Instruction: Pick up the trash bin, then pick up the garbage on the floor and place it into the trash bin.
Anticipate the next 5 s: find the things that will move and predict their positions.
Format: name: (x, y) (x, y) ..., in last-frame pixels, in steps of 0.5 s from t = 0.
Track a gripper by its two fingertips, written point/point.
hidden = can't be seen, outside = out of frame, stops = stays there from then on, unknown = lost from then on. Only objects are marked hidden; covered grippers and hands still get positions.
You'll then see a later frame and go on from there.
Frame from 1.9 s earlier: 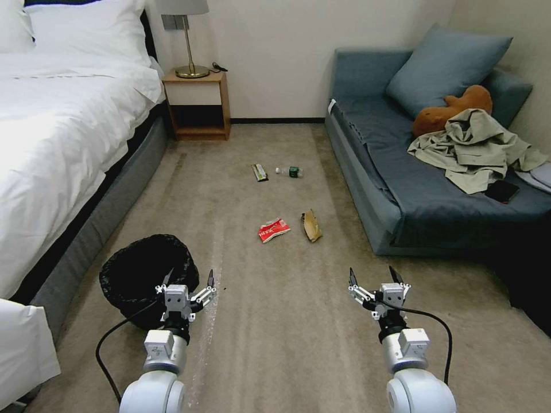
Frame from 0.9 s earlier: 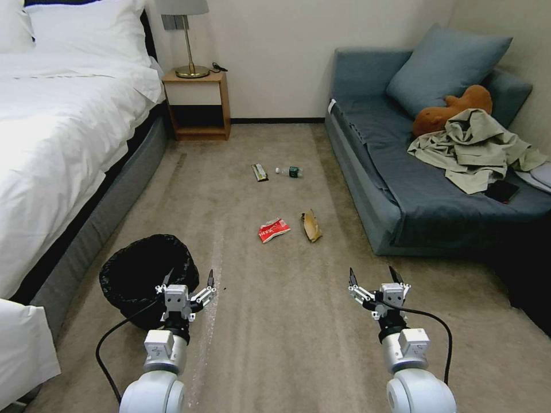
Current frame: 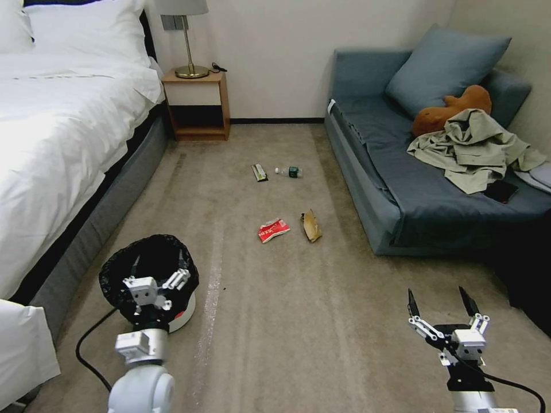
robot's left gripper: (137, 260)/(178, 253) (102, 259)/(145, 248) (78, 255)/(121, 243) (72, 269)/(113, 253) (60, 266)/(101, 251) (60, 280)/(100, 264) (87, 280)/(123, 266) (95, 285)/(128, 272) (109, 285)/(124, 279) (117, 284)/(121, 283) (121, 282)/(123, 281)
robot's right gripper: (462, 291)/(411, 294) (444, 296)/(398, 300) (441, 296)/(396, 300) (437, 294)/(393, 299) (436, 297)/(392, 302) (433, 295)/(390, 299) (440, 296)/(397, 298) (442, 299)/(400, 299) (446, 301)/(403, 300) stops

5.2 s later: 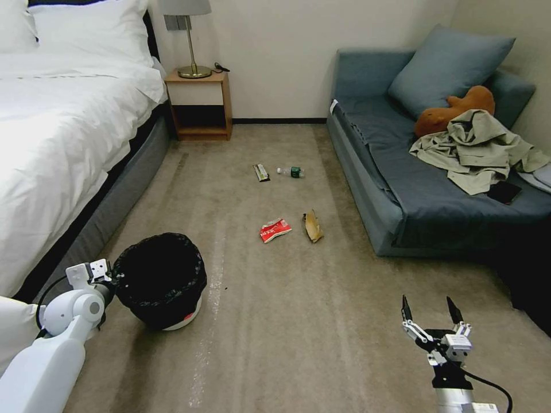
trash bin with black liner: (159, 281) (172, 272) (189, 269) (202, 273) (200, 270) (196, 265) (195, 265) (194, 262) stops
brown paper bag: (312, 225) (312, 225) (312, 225) (312, 225) (312, 225) (312, 225) (312, 230) (315, 242) (317, 252) (319, 268) (323, 288)
red and white wrapper: (274, 230) (274, 230) (274, 230) (274, 230) (274, 230) (274, 230) (274, 233) (274, 247) (274, 257) (275, 274) (275, 294)
robot's left gripper: (124, 278)/(126, 278) (140, 262)/(141, 262) (152, 260)/(153, 260) (166, 266)/(167, 266) (162, 261)/(163, 260) (158, 257)/(159, 257) (156, 256)/(157, 256) (155, 255)/(156, 254) stops
robot's right gripper: (449, 301)/(405, 299) (447, 297)/(403, 296) (446, 292)/(402, 291) (444, 282)/(400, 284) (429, 286)/(386, 291) (427, 288)/(385, 294) stops

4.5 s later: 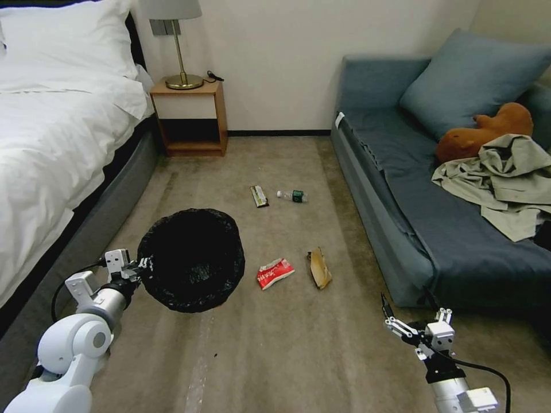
brown paper bag: (319, 268) (323, 288) (326, 307) (327, 318) stops
red and white wrapper: (275, 274) (275, 294) (275, 313) (275, 324) stops
robot's right gripper: (425, 290)/(383, 297) (423, 290)/(382, 297) (423, 290)/(382, 298) (421, 289)/(380, 296) (407, 268)/(371, 278) (373, 253)/(345, 259) (349, 270)/(325, 279) (339, 289)/(318, 293) (352, 299)/(331, 305) (347, 299)/(327, 305) (344, 295)/(324, 302)

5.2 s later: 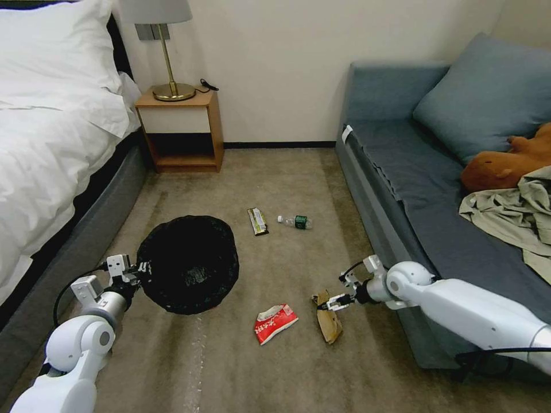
trash bin with black liner: (188, 265) (185, 267) (182, 268) (182, 270) (182, 269) (186, 269) (193, 269) (208, 277) (221, 282) stops
brown paper bag: (327, 318) (327, 318) (327, 318) (327, 318) (328, 318) (328, 299) (327, 253) (310, 193) (253, 174) (201, 205) (186, 236)
robot's left gripper: (151, 257)/(152, 256) (148, 259)/(149, 259) (146, 261)/(147, 261) (146, 262)/(147, 262) (146, 262)/(147, 262) (148, 260)/(149, 260) (157, 260)/(158, 260) (173, 266)/(173, 266) (189, 274)/(190, 274) stops
robot's right gripper: (339, 302)/(319, 309) (340, 313)/(321, 321) (343, 314)/(324, 321) (342, 318)/(326, 324) (334, 322)/(329, 324) (334, 316)/(334, 316) (329, 259)/(329, 259) (316, 202)/(316, 202) (258, 182)/(258, 182) (205, 219)/(205, 219) (191, 246)/(191, 246)

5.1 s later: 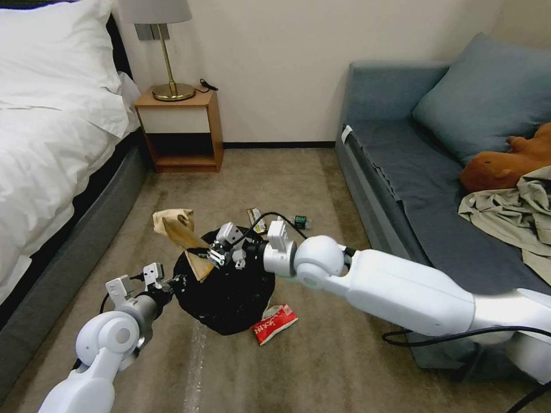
trash bin with black liner: (224, 281) (224, 280) (224, 280) (217, 276) (201, 263) (191, 257) (185, 257) (180, 257) stops
brown paper bag: (184, 242) (203, 246) (220, 262) (225, 279) (214, 270) (205, 265) (199, 265) (194, 266) stops
robot's left gripper: (189, 274)/(189, 273) (188, 273)/(189, 273) (188, 273)/(188, 273) (184, 271)/(185, 271) (165, 260)/(166, 260) (155, 255)/(156, 255) (152, 255)/(153, 255) (142, 254)/(142, 254) stops
robot's right gripper: (193, 250)/(192, 250) (208, 258)/(208, 258) (228, 251)/(221, 263) (233, 244)/(219, 272) (239, 193)/(218, 224) (297, 210)/(274, 229) (303, 271)/(284, 287) (297, 294)/(282, 311) (297, 291)/(285, 309) (289, 298)/(278, 316) (295, 303)/(284, 321)

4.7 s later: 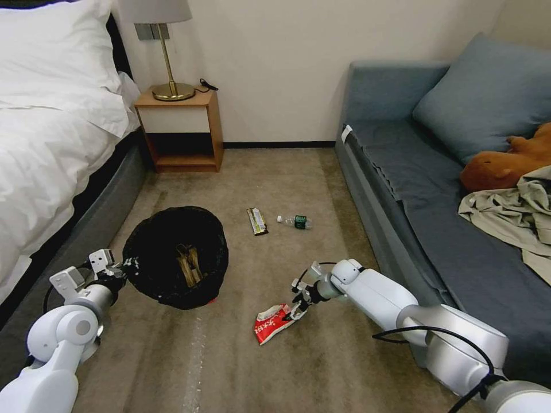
trash bin with black liner: (176, 257) (176, 258) (175, 260) (175, 262) (175, 262) (179, 264) (185, 268) (196, 275) (211, 282) (218, 285) (217, 282)
brown paper bag: (189, 265) (189, 266) (189, 268) (189, 269) (189, 270) (193, 272) (198, 276) (208, 283) (222, 290) (230, 294) (233, 290)
red and white wrapper: (275, 324) (275, 324) (273, 326) (270, 327) (268, 322) (284, 295) (300, 242) (282, 205) (246, 183) (188, 218) (190, 256)
robot's left gripper: (139, 255)/(139, 255) (139, 255)/(140, 255) (140, 258)/(141, 257) (140, 259)/(141, 259) (139, 259)/(139, 259) (143, 260)/(144, 260) (150, 265)/(150, 265) (160, 271)/(161, 270) (176, 281)/(177, 280) (182, 284)/(182, 284) (181, 279)/(181, 278)
robot's right gripper: (294, 301)/(283, 319) (292, 307)/(281, 324) (290, 312)/(279, 328) (286, 316)/(282, 322) (283, 316)/(283, 316) (294, 291)/(294, 291) (320, 240)/(320, 240) (319, 187)/(319, 187) (276, 187)/(276, 187) (214, 222)/(214, 222) (221, 259)/(221, 259)

